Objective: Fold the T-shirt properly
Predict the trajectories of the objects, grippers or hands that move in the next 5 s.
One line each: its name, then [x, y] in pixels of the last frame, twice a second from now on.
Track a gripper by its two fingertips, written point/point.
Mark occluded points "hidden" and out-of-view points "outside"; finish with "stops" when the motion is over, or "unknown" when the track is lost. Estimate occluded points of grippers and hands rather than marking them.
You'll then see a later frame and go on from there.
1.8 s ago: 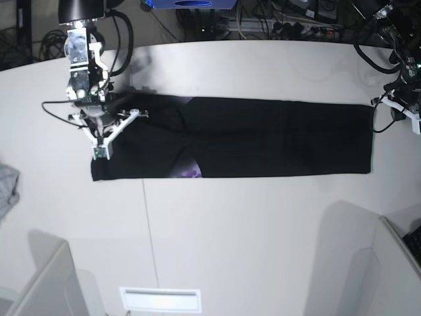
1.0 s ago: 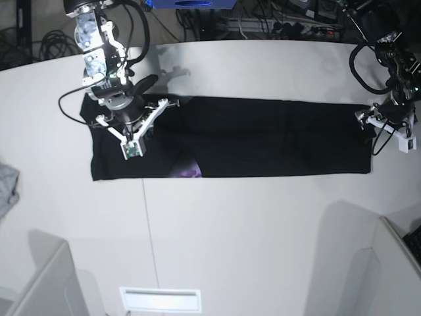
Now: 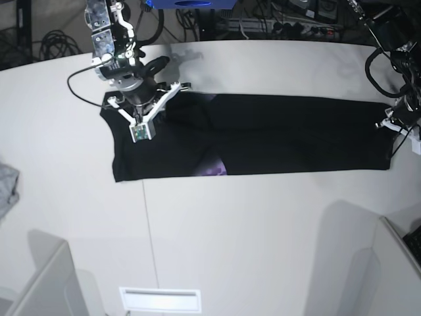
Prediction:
black T-shirt with sun print: [246, 134] [240, 135] [233, 136] [220, 136] [217, 135] stops
robot's left gripper: [386, 138]/[384, 139] [387, 149]/[385, 149] [338, 150]/[336, 149] [289, 149]/[287, 148] [263, 144]/[261, 143] [254, 140]/[252, 139] [253, 140]/[251, 139] [257, 147]/[237, 140] [271, 153]/[262, 150] [374, 136]/[374, 136] [370, 120]/[369, 120]
robot's right gripper: [165, 126]/[165, 126] [164, 127]/[163, 127] [167, 127]/[166, 127] [158, 129]/[157, 130] [146, 132]/[145, 132] [146, 131]/[145, 131] [146, 132]/[145, 132] [146, 131]/[145, 131] [146, 133]/[145, 133] [122, 155]/[109, 144] [112, 149]/[100, 138]

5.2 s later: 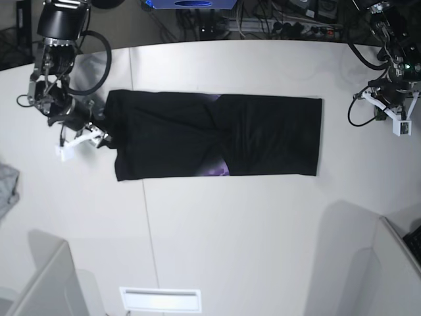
black T-shirt with sun print: [215, 135] [215, 135] [215, 135] [211, 134] [220, 136] [230, 136] [230, 137] [225, 138] [229, 138] stops
robot's left gripper: [375, 121]/[375, 121] [374, 119]/[374, 119] [339, 133]/[339, 133] [319, 146]/[319, 146] [302, 146]/[302, 146] [295, 146]/[295, 146] [281, 148]/[281, 148] [264, 147]/[264, 147] [272, 142]/[272, 141] [330, 129]/[330, 129] [350, 113]/[350, 113]
robot's right gripper: [116, 149]/[104, 138] [138, 148]/[125, 140] [134, 141]/[133, 140] [125, 145]/[123, 144] [159, 153]/[157, 153] [188, 159]/[186, 159] [210, 165]/[208, 166] [216, 169]/[214, 170] [244, 163]/[241, 163] [244, 155]/[241, 155] [263, 154]/[261, 154]

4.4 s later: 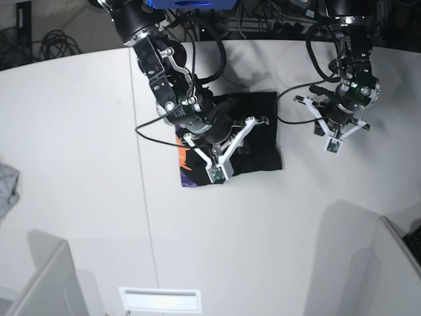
robot's left gripper: [316, 133]/[316, 133] [350, 112]/[350, 112] [350, 108]/[350, 108] [350, 109]/[350, 109] [382, 105]/[382, 105] [386, 105]/[386, 105] [386, 102]/[385, 102] [385, 99]/[385, 99] [385, 100]/[385, 100] [360, 98]/[360, 98] [337, 130]/[311, 125]
robot's right gripper: [245, 156]/[243, 156] [251, 153]/[249, 154] [256, 157]/[253, 157] [257, 153]/[250, 154] [286, 135]/[266, 143] [331, 108]/[314, 125] [213, 175]/[213, 175] [236, 163]/[236, 163] [316, 130]/[316, 130] [233, 159]/[233, 159] [166, 133]/[166, 133]

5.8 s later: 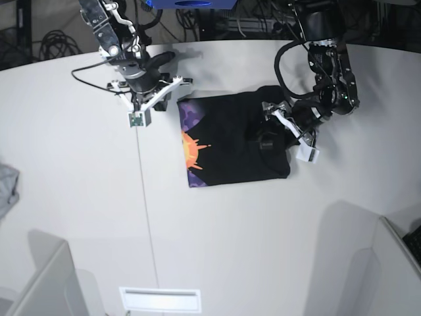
black T-shirt with sun print: [234, 137] [229, 135] [228, 127] [232, 115] [230, 117] [221, 124] [205, 125] [196, 125] [193, 127] [195, 132] [195, 132]
robot's left gripper: [273, 145]/[248, 138] [253, 137]/[249, 136] [251, 133]/[247, 130] [252, 130]/[249, 124] [244, 141]/[244, 134] [221, 149]/[221, 142] [204, 150]/[205, 143] [190, 146]/[191, 139] [191, 155]/[194, 142] [175, 181]/[185, 148] [195, 249]/[188, 209]
robot's right gripper: [162, 114]/[162, 114] [141, 117]/[141, 117] [119, 113]/[119, 113] [115, 110]/[115, 110] [106, 100]/[106, 100] [106, 99]/[106, 99] [105, 101]/[105, 101] [106, 101]/[106, 101] [105, 100]/[105, 100] [107, 101]/[107, 101] [100, 102]/[100, 102]

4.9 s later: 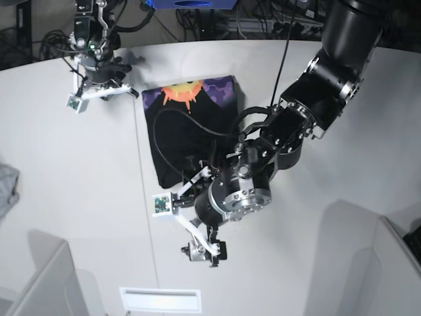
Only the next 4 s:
robot's left gripper: [187, 244]/[184, 205] [267, 188]/[267, 188] [300, 96]/[300, 96] [334, 38]/[334, 38] outside outside outside [275, 6]/[275, 6] [277, 9]/[276, 9]
robot's right gripper: [105, 102]/[105, 102] [95, 106]/[95, 106] [91, 92]/[91, 92] [86, 31]/[86, 31] outside outside outside outside outside

